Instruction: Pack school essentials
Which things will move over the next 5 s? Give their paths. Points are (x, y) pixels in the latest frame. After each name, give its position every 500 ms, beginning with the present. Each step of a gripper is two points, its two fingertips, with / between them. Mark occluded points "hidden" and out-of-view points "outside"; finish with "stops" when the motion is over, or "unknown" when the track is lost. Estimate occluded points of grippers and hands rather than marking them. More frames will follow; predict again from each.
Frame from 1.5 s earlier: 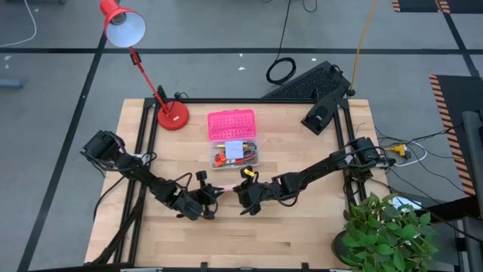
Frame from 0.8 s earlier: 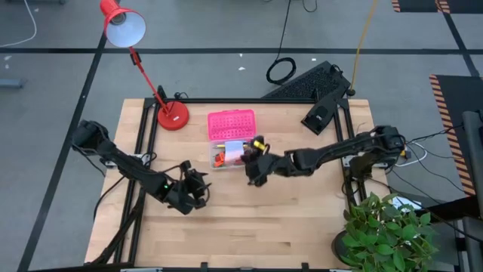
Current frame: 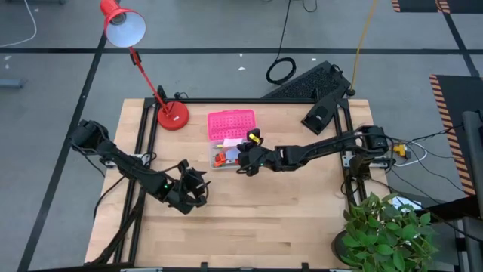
pink sticky note pad: (233, 143) (234, 143) (234, 143) (235, 144) (235, 146) (235, 150) stops
robot's left gripper: (207, 173)/(211, 181) (208, 173)/(212, 182) (209, 174)/(213, 182) (209, 174)/(213, 182) (209, 174)/(213, 182) (209, 174)/(213, 183) (210, 173)/(214, 182) (216, 159)/(217, 165) (206, 142)/(207, 143) (209, 157)/(209, 157) (209, 156)/(209, 157)
robot's right gripper: (238, 146)/(238, 145) (240, 147)/(240, 146) (240, 145)/(240, 144) (239, 146)/(239, 145) (240, 148)/(241, 146) (242, 153)/(242, 147) (242, 159)/(242, 150) (252, 158)/(253, 155) (271, 159)/(271, 159) (283, 161)/(283, 161) (290, 161)/(290, 161)

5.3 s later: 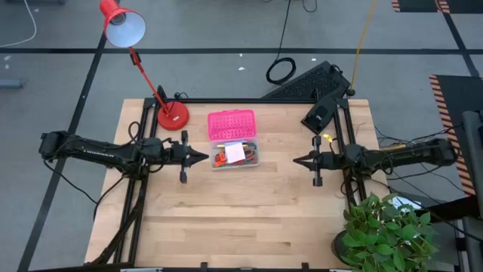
robot's left gripper: (209, 157)/(209, 157) (204, 155)/(204, 155) (202, 156)/(202, 156) (201, 153)/(201, 153) (201, 153)/(201, 153) (199, 151)/(199, 152) (199, 152)/(199, 152) (199, 151)/(199, 152) (199, 151)/(199, 152) (196, 158)/(196, 158) (191, 167)/(191, 167)
robot's right gripper: (294, 161)/(294, 161) (294, 161)/(294, 161) (294, 161)/(294, 161) (294, 161)/(294, 161) (298, 160)/(298, 160) (301, 160)/(301, 160) (303, 158)/(303, 157) (303, 164)/(303, 164) stops

